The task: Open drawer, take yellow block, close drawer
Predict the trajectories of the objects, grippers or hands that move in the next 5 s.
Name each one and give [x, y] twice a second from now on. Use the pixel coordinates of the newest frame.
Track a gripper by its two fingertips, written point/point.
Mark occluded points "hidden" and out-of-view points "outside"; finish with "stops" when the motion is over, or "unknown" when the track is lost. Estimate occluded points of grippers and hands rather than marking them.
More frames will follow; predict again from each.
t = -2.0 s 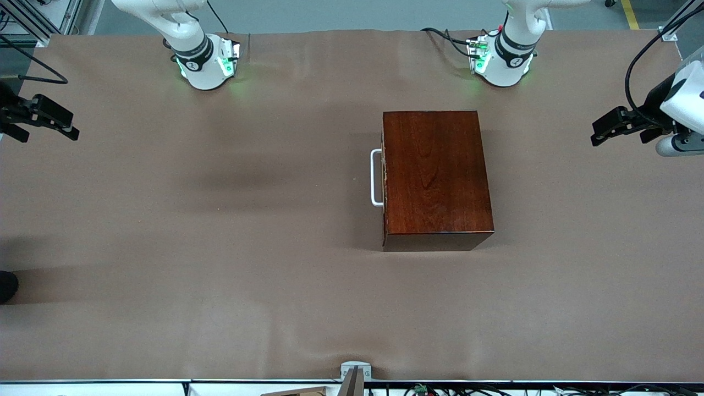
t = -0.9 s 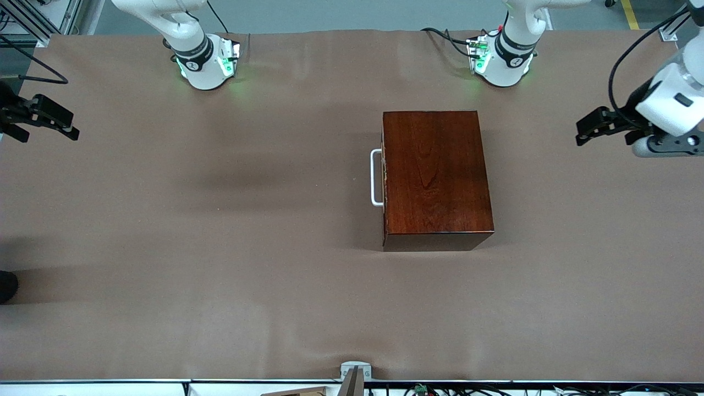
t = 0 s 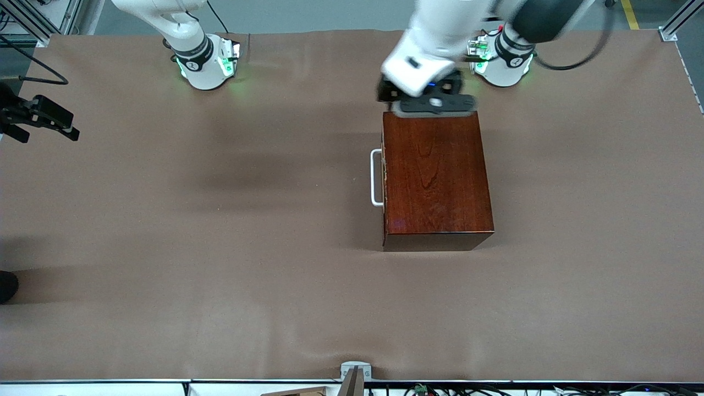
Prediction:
wooden drawer with white handle: [430, 179] [430, 179] [430, 179] [430, 179] [430, 179] [430, 179] [429, 179] [423, 179] [409, 179] [401, 179] [398, 179]
robot's left gripper: [386, 106]/[427, 106] [335, 111]/[370, 109] [340, 133]/[372, 130] [339, 151]/[370, 151] [343, 158]/[373, 159] [347, 168]/[376, 168] [344, 172]/[373, 172] [338, 176]/[368, 175] [320, 175]/[350, 175] [313, 175]/[344, 174] [314, 174]/[344, 175]

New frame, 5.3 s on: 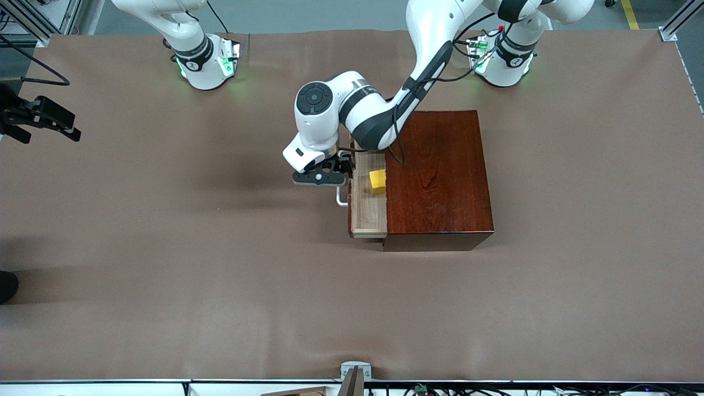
wooden drawer with white handle: [396, 179] [383, 179] [375, 179] stops
yellow block: [380, 181] [368, 181] [359, 180] stops
robot's left gripper: [308, 173]/[339, 174] [296, 172]/[327, 173] [287, 171]/[318, 173] [285, 170]/[316, 172] [292, 163]/[327, 162] [359, 144]/[399, 139] [487, 141]/[530, 140] [564, 147]/[609, 146] [591, 151]/[636, 151] [585, 151]/[631, 152] [585, 153]/[631, 154]
robot's right gripper: [31, 139]/[78, 137] [34, 141]/[80, 139] [36, 142]/[82, 140] [36, 142]/[82, 140] [37, 143]/[83, 141] [88, 164]/[129, 157] [158, 194]/[196, 182] [221, 189]/[255, 169] [284, 180]/[308, 150] [329, 184]/[339, 151] [348, 190]/[350, 159]

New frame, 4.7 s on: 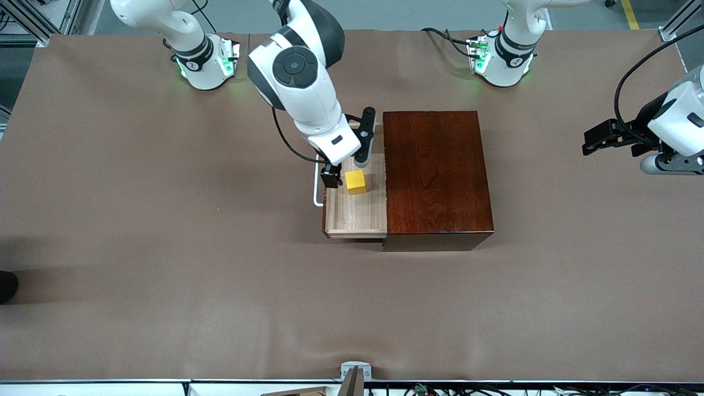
yellow block: [355, 181] [355, 181] [355, 181] [355, 181] [356, 181] [344, 178] [283, 170] [234, 186] [192, 211] [162, 232] [172, 236]
robot's left gripper: [586, 151]/[631, 152] [585, 154]/[630, 155] [585, 155]/[630, 156] [584, 158]/[629, 158] [586, 160]/[631, 160] [586, 160]/[631, 161] [587, 162]/[632, 162] [581, 161]/[627, 163] [515, 142]/[561, 154] [409, 90]/[446, 115] [322, 96]/[336, 132]
robot's right gripper: [339, 183]/[345, 151] [353, 191]/[355, 160] [357, 193]/[358, 164] [360, 192]/[359, 176] [361, 193]/[362, 176] [345, 186]/[353, 169] [272, 188]/[291, 178] [181, 206]/[201, 203] [149, 223]/[168, 225] [151, 235]/[168, 237] [162, 239]/[178, 241]

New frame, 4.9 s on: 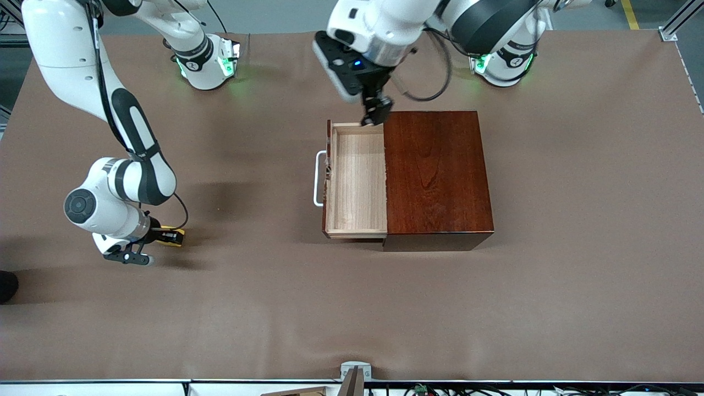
wooden drawer with white handle: [372, 179] [372, 179] [372, 179] [372, 179] [376, 179] [394, 179] [413, 179] [430, 179] stops
robot's left gripper: [340, 89]/[360, 123] [288, 121]/[297, 154] [307, 163]/[306, 192] [317, 168]/[317, 196] [322, 163]/[322, 191] [338, 164]/[339, 193] [363, 163]/[364, 193] [380, 163]/[381, 193] [374, 165]/[379, 194] [359, 158]/[384, 179] [474, 166]/[520, 179]
robot's right gripper: [162, 238]/[178, 241] [156, 239]/[182, 242] [142, 236]/[172, 239] [114, 213]/[147, 215] [83, 191]/[121, 192] [64, 180]/[105, 180] [51, 160]/[94, 159] [53, 139]/[96, 139] stops

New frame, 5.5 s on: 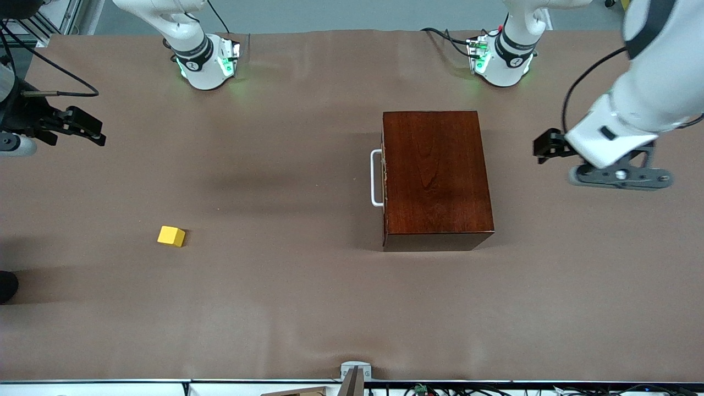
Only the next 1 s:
robot's left gripper: [544, 160]/[592, 163] [587, 146]/[634, 144] [601, 148]/[649, 146]

